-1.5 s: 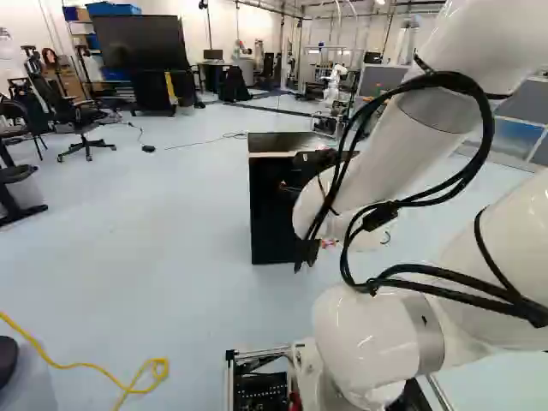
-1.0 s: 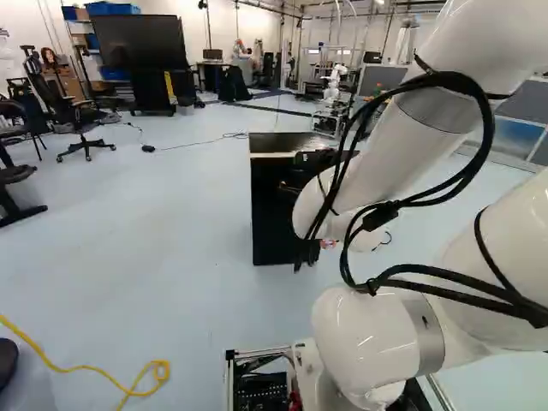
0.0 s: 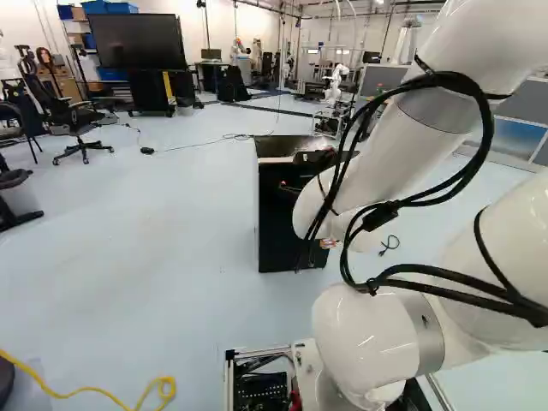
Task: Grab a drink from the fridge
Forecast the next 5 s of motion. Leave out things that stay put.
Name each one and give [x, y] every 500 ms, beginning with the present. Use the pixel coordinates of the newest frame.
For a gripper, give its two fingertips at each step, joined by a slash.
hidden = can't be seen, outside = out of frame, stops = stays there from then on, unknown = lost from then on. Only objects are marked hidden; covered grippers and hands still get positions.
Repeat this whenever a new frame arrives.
black mini fridge door: [296, 217] [302, 219] [309, 221] [316, 224] [324, 226] [329, 227] stops
robot gripper: [283, 184]/[330, 182] [283, 184]/[330, 182] [283, 184]/[330, 182] [283, 184]/[330, 182] [283, 184]/[330, 182] [283, 184]/[330, 182] [283, 181]/[328, 180] [281, 175]/[325, 178] [282, 170]/[322, 178] [287, 169]/[318, 179] [292, 167]/[315, 181]

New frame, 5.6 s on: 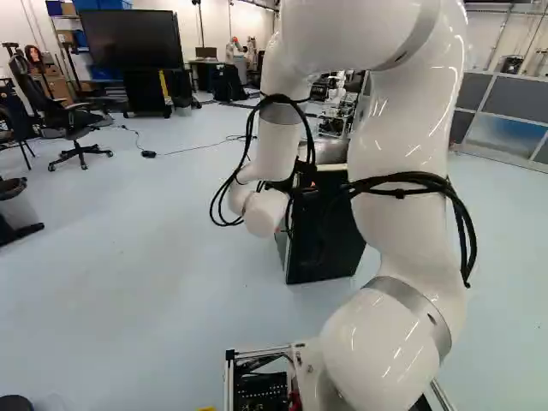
black mini fridge door: [330, 227] [330, 227] [330, 227] [330, 227] [330, 227] [330, 227] [330, 227] [330, 228] [335, 237] [341, 244] [342, 246]
robot gripper: [300, 167]/[313, 184] [308, 169]/[314, 188] [313, 170]/[315, 190] [315, 170]/[318, 190] [319, 170]/[321, 190] [322, 170]/[324, 190] [324, 170]/[326, 191] [328, 171]/[330, 192] [342, 180]/[343, 201] [359, 191]/[359, 213] [373, 198]/[372, 220]

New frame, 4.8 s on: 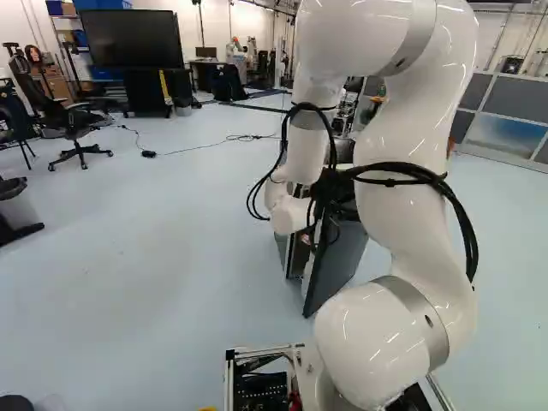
black mini fridge door: [342, 245] [342, 247] [351, 253] [361, 258] [374, 261] [386, 263] [397, 262] [407, 261] [415, 258] [420, 256] [422, 255]
red drink can: hidden hidden hidden hidden hidden [378, 271] [388, 274] [403, 277] [416, 277] [425, 277] [427, 277]
robot gripper: [368, 194]/[367, 217] [381, 204]/[379, 226] [396, 217]/[394, 240] [413, 230]/[409, 254] [429, 238]/[425, 262] [449, 244]/[444, 269] [471, 246]/[466, 270] [494, 245]/[491, 269] [504, 244]/[505, 267] [510, 240]/[517, 263] [512, 240]/[519, 264]

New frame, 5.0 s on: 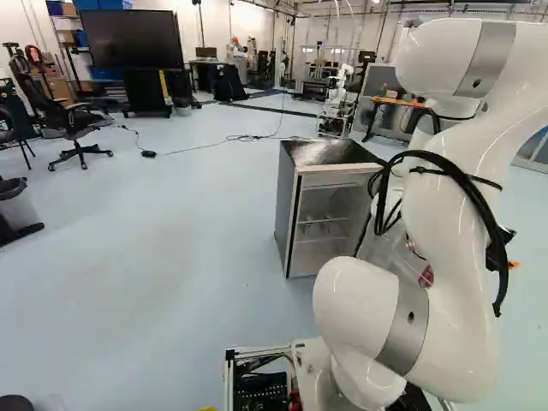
robot gripper: [512, 240]/[519, 264] [509, 240]/[515, 264] [490, 237]/[494, 259] [471, 232]/[472, 254] [450, 227]/[450, 248] [432, 222]/[432, 244] [425, 219]/[425, 240] [426, 213]/[426, 234] [430, 212]/[430, 232] [434, 211]/[434, 231] [438, 210]/[438, 230]

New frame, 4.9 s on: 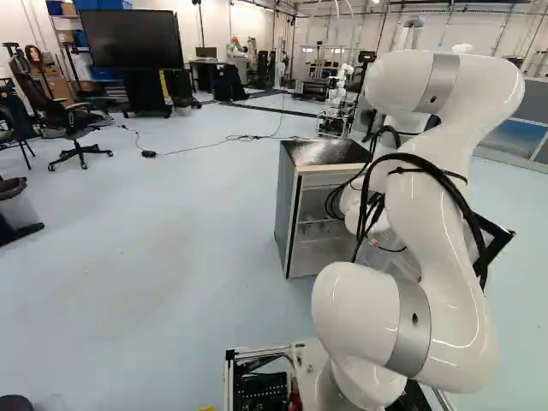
robot gripper: [438, 210]/[438, 229] [440, 210]/[440, 230] [443, 211]/[443, 231] [445, 212]/[445, 230] [446, 213]/[446, 228] [446, 214]/[446, 226] [449, 217]/[449, 229] [452, 221]/[452, 233] [452, 221]/[452, 233] [452, 221]/[452, 233] [451, 222]/[451, 238]

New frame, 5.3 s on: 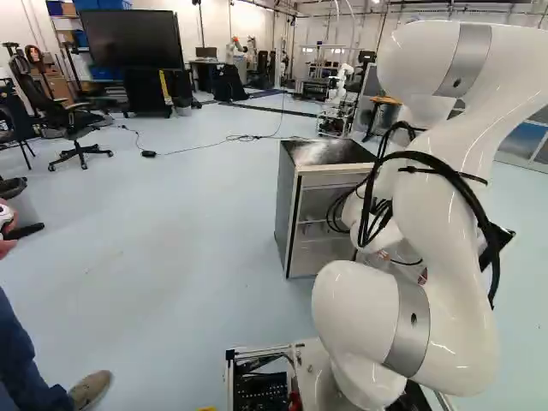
robot gripper: [450, 223]/[450, 242] [444, 223]/[444, 242] [438, 220]/[438, 239] [437, 217]/[437, 237] [437, 217]/[437, 237] [438, 217]/[438, 236] [439, 218]/[439, 235] [439, 219]/[439, 233] [441, 220]/[441, 232] [443, 219]/[443, 231] [445, 219]/[445, 231]

